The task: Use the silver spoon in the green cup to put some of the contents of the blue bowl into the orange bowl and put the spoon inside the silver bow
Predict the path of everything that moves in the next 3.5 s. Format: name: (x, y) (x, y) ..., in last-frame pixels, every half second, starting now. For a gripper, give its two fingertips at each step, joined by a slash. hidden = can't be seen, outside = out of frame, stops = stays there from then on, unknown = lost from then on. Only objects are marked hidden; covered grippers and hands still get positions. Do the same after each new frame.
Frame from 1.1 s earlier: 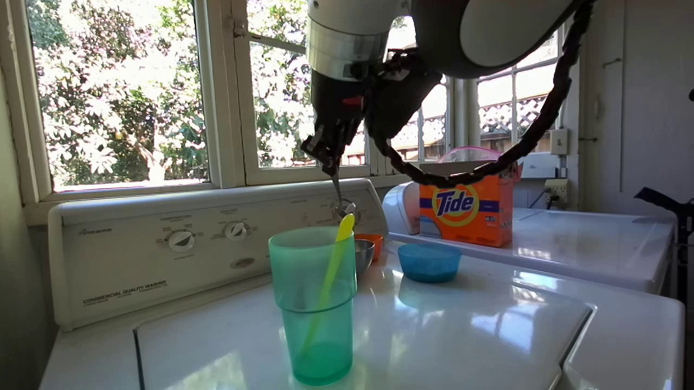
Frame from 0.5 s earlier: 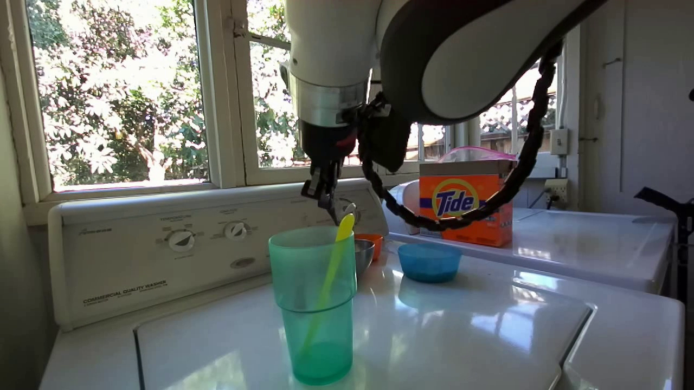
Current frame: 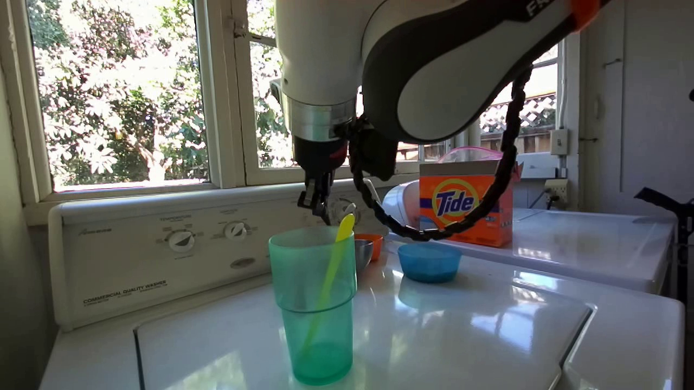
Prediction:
gripper: (320, 210)/(320, 212) (320, 210)/(320, 212) (323, 216)/(322, 218) (325, 225)/(324, 227) (336, 231)/(336, 233) (335, 225)/(334, 227) (331, 215)/(330, 217) (329, 207)/(328, 222)

